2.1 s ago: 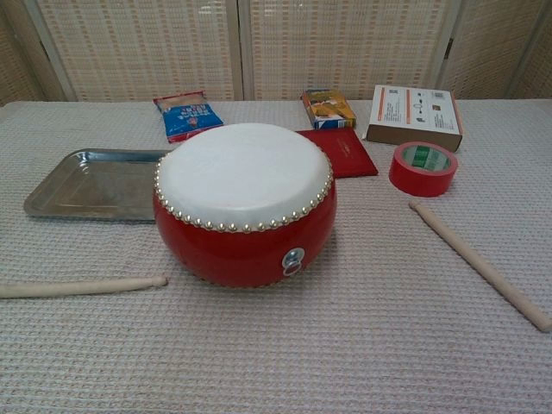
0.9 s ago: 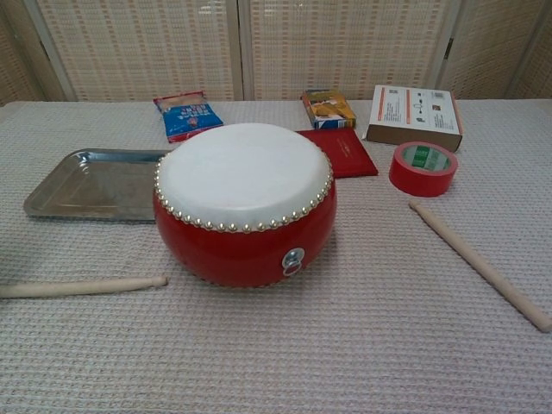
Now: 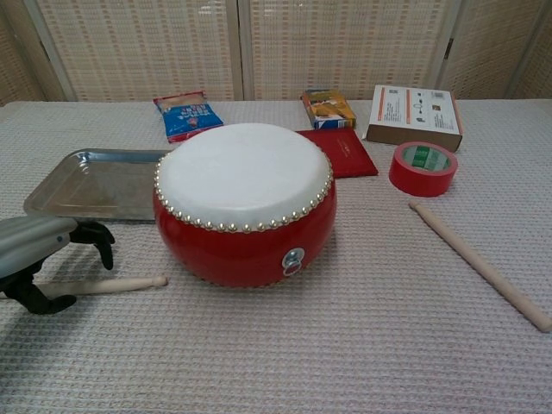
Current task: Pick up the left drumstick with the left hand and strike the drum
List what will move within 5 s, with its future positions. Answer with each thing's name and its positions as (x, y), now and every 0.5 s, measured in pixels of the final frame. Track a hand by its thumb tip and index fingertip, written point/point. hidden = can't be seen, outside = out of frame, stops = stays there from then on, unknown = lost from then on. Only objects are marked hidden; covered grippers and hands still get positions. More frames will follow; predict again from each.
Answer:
wooden drumstick: (74, 288) (69, 296) (70, 295) (75, 289) (81, 261) (64, 218) (46, 190) (41, 202) (42, 219) (55, 218) (73, 217)
left robot hand: (74, 299)/(109, 267) (85, 320)/(117, 292) (103, 308)/(124, 293) (105, 308)/(123, 296) (96, 280)/(108, 272) (68, 216)/(76, 204) (29, 175)/(35, 153) (22, 176)/(35, 164) (42, 174)/(68, 157) (76, 183)/(98, 164) (99, 191)/(114, 171)

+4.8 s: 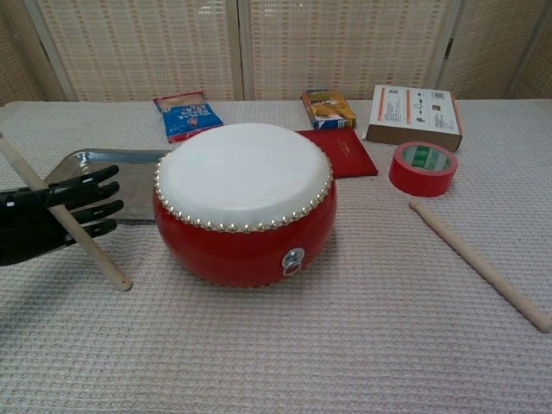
wooden drumstick: (65, 216) (87, 220) (80, 232) (82, 237) (83, 239) (81, 242) (79, 255) (65, 263) (59, 271) (82, 287) (84, 278)
left robot hand: (95, 189)/(116, 169) (106, 194)/(112, 173) (117, 203)/(114, 183) (109, 209)/(114, 192) (114, 210)/(112, 206) (120, 241)/(118, 227) (123, 265)/(117, 250) (114, 282)/(101, 266) (112, 317)/(94, 299) (121, 342)/(98, 326) (124, 329)/(101, 315)

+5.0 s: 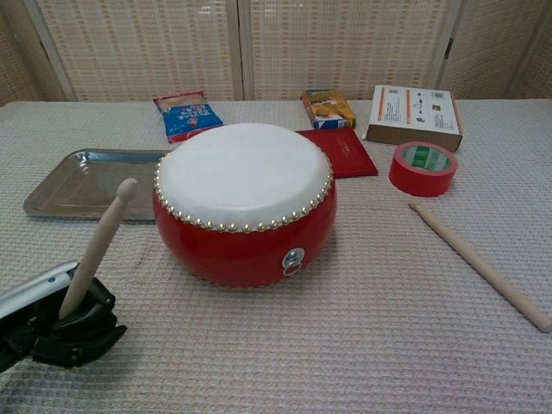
wooden drumstick: (84, 278) (53, 148) (109, 145) (134, 130) (139, 118) (146, 117) (151, 113) (155, 101) (158, 113) (155, 125) (151, 108)
left robot hand: (124, 329)/(101, 315) (84, 198)/(59, 185) (104, 172)/(88, 161) (116, 154)/(105, 142) (122, 145)/(111, 132) (127, 140)/(116, 129) (134, 135)/(122, 125) (139, 128)/(127, 116) (138, 133)/(128, 122) (133, 140)/(124, 131) (134, 133)/(122, 121)

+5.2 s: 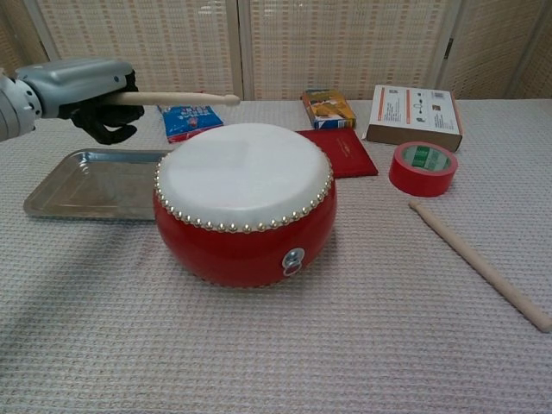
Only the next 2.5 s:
wooden drumstick: (149, 98) (144, 108) (122, 83) (111, 111) (124, 139) (144, 171)
left robot hand: (135, 129)/(122, 115) (127, 132)/(115, 120) (107, 114)/(95, 100) (93, 133)/(94, 119) (107, 150)/(132, 133) (105, 160)/(137, 115)

